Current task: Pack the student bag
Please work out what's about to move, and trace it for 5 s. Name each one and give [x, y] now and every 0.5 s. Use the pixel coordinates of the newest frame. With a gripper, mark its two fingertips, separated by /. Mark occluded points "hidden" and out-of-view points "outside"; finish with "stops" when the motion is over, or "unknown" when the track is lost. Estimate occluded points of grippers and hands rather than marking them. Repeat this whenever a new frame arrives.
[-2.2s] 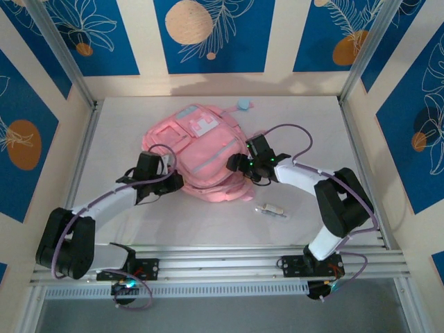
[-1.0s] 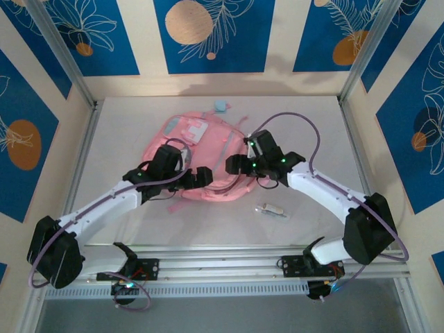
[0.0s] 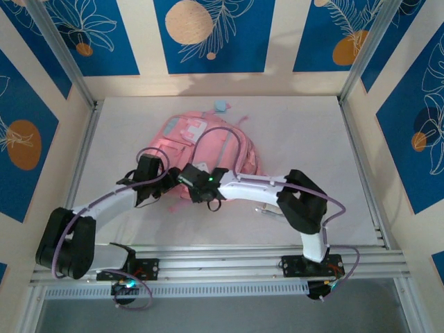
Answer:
light blue sticky note pad: [220, 106] [220, 106] [220, 106] [220, 106] [223, 105] [229, 102] stops
robot's left gripper: [166, 186]/[180, 176] [167, 185]/[179, 176] [174, 179]/[178, 176] [175, 175]/[175, 175] [170, 171]/[170, 171] [154, 159]/[168, 149] [150, 183]/[165, 171] [161, 181]/[169, 172] [168, 172]/[168, 172] stops
robot's right gripper: [197, 192]/[207, 189] [205, 192]/[209, 190] [206, 191]/[207, 190] [213, 193]/[213, 193] [233, 186]/[233, 186] [204, 192]/[204, 192] [174, 183]/[175, 183] [174, 186]/[174, 186] [195, 185]/[195, 185] [234, 170]/[234, 170] [238, 143]/[238, 143]

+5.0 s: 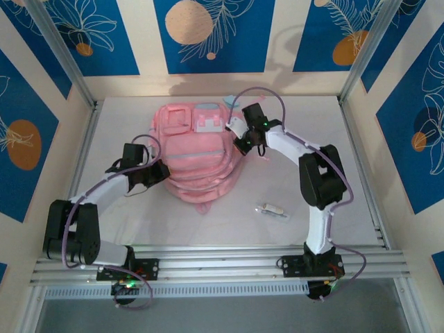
pink backpack: [196, 151] [196, 148] [182, 155] [179, 156] stops
light blue sticky note pad: [231, 101] [231, 101] [231, 101] [231, 101] [231, 101] [231, 101] [230, 101] [239, 113] [250, 129] [261, 149] [276, 170]
robot's left gripper: [169, 173]/[169, 173] [170, 173]/[170, 173] [140, 170]/[141, 170] [123, 170]/[136, 159] [141, 161]/[152, 151] [144, 159]/[155, 148] [144, 161]/[155, 150] [142, 160]/[153, 149] [151, 157]/[162, 147] [166, 152]/[177, 144] [167, 151]/[179, 144]
robot's right gripper: [238, 143]/[239, 143] [233, 133]/[236, 130] [238, 112]/[251, 107] [231, 110]/[243, 110] [231, 99]/[236, 108] [230, 97]/[230, 107] [230, 105]/[230, 105] [235, 114]/[236, 114] [253, 126]/[253, 127] [264, 152]/[264, 152] [281, 156]/[281, 156]

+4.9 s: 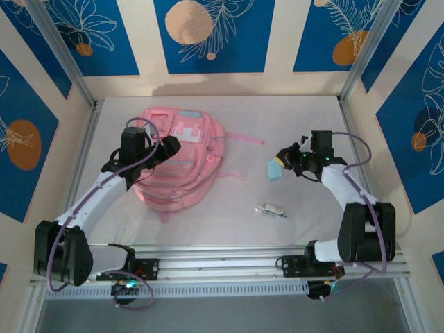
pink backpack: [177, 157] [177, 157] [177, 157] [176, 157] [180, 155] [192, 149] stops
light blue sticky note pad: [275, 169] [281, 177] [282, 178] [282, 178] [282, 178] [282, 178] [280, 183] stops
robot's left gripper: [167, 151]/[179, 144] [166, 151]/[179, 143] [156, 161]/[173, 152] [142, 179]/[161, 168] [143, 186]/[159, 175] [155, 160]/[169, 152] [155, 142]/[170, 137] [159, 172]/[175, 168] [160, 170]/[177, 166] [160, 165]/[176, 162] [152, 164]/[166, 163]
robot's right gripper: [276, 157]/[276, 157] [282, 174]/[287, 182] [238, 158]/[253, 160] [197, 140]/[207, 141] [191, 148]/[191, 148] [203, 153]/[203, 153] [189, 160]/[191, 162] [186, 159]/[186, 159] [185, 158]/[185, 158] stops

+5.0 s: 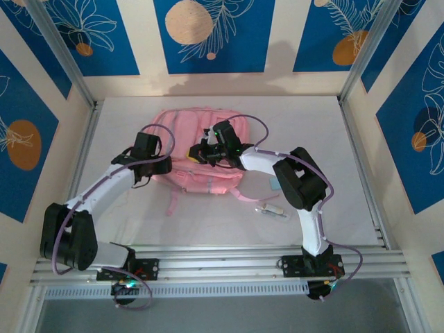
pink backpack: [194, 150] [194, 148] [195, 145] [196, 143] [198, 143] stops
robot's left gripper: [152, 164]/[166, 163] [161, 162]/[176, 160] [154, 161]/[170, 157] [158, 162]/[174, 158] [164, 148]/[180, 146] [168, 151]/[184, 150] [161, 150]/[178, 150] [161, 156]/[177, 156] [169, 150]/[184, 151] [175, 151]/[176, 151] [175, 154]/[175, 154]
robot's right gripper: [187, 155]/[188, 156] [186, 152]/[189, 155] [181, 146]/[188, 149] [188, 146]/[188, 146] [191, 141]/[191, 141] [190, 142]/[190, 142] [191, 142]/[192, 143] [194, 139]/[195, 139] [194, 140]/[194, 140] [194, 141]/[194, 141] [198, 142]/[198, 142]

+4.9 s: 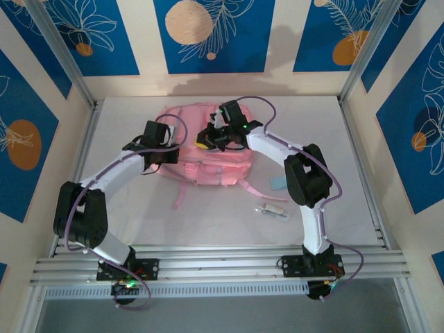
robot's left gripper: [174, 153]/[174, 153] [187, 162]/[187, 162] [195, 168]/[195, 168] [198, 170]/[198, 170] [202, 170]/[202, 170] [187, 171]/[187, 171] [185, 170]/[185, 170] [211, 173]/[211, 173] [216, 169]/[216, 169] [215, 172]/[215, 172] [194, 181]/[194, 181]
robot's right gripper: [196, 142]/[196, 142] [202, 135]/[202, 135] [205, 135]/[210, 140] [200, 148]/[205, 153] [201, 153]/[205, 157] [207, 156]/[207, 156] [218, 147]/[218, 147] [233, 130]/[238, 134] [224, 153]/[232, 159] [226, 157]/[226, 157] [236, 151]/[236, 151]

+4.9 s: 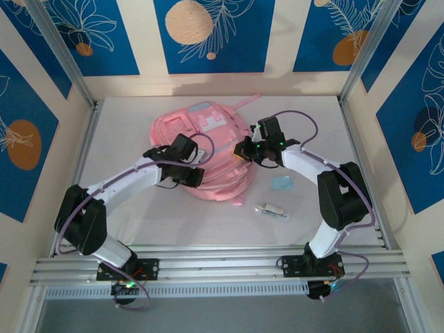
light blue sticky note pad: [281, 183] [281, 183] [281, 183] [281, 183] [281, 183] [280, 183] [279, 183] [281, 181] [282, 179] [282, 176] [281, 172]
robot's left gripper: [199, 181]/[199, 181] [177, 167]/[177, 167] [161, 154]/[178, 158] [161, 142]/[185, 143] [184, 145]/[207, 147] [190, 151]/[212, 153] [191, 152]/[212, 154] [195, 154]/[216, 158] [216, 154]/[233, 168] [216, 153]/[230, 168] [217, 151]/[227, 163]
robot's right gripper: [235, 152]/[235, 152] [235, 147]/[235, 147] [228, 142]/[235, 143] [249, 123]/[269, 130] [285, 164]/[301, 176] [280, 176]/[293, 185] [282, 182]/[285, 185] [284, 183]/[284, 183] [288, 165]/[289, 165] stops

